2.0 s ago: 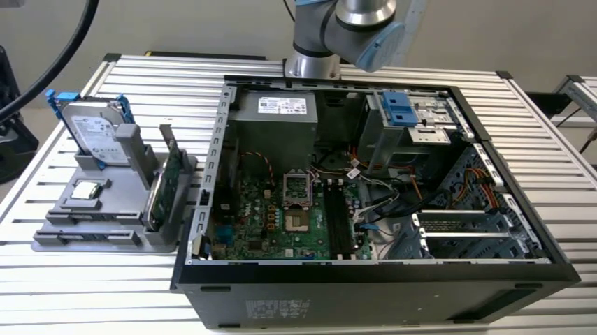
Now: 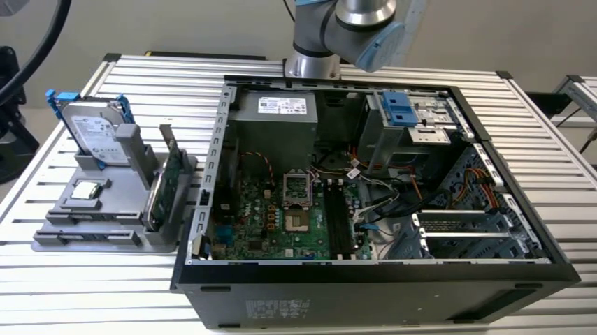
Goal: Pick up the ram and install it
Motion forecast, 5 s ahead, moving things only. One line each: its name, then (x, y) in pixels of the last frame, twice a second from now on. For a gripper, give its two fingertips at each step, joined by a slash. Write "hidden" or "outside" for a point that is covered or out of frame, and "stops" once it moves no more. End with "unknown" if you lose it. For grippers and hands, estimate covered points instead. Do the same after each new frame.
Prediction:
gripper: (27, 151)/(27, 151) (27, 152)/(27, 152) (27, 152)/(27, 152) (27, 152)/(27, 152) (27, 153)/(27, 153) (27, 153)/(27, 153) (27, 153)/(27, 153) (27, 153)/(27, 153) outside/(41, 119) stops

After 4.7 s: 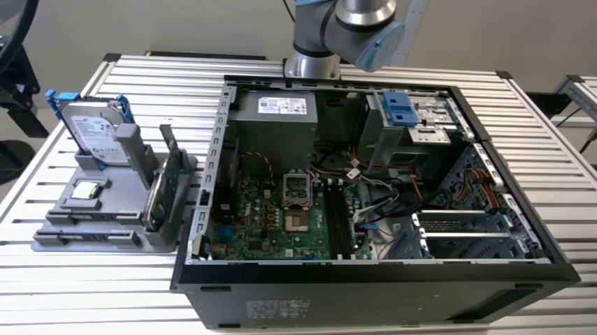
gripper: outside/(41, 119) outside/(42, 118) outside/(42, 118) outside/(43, 121) outside/(45, 123) (2, 182)/(47, 126) (4, 184)/(49, 128) (7, 186)/(50, 130) (8, 187)/(52, 132) stops

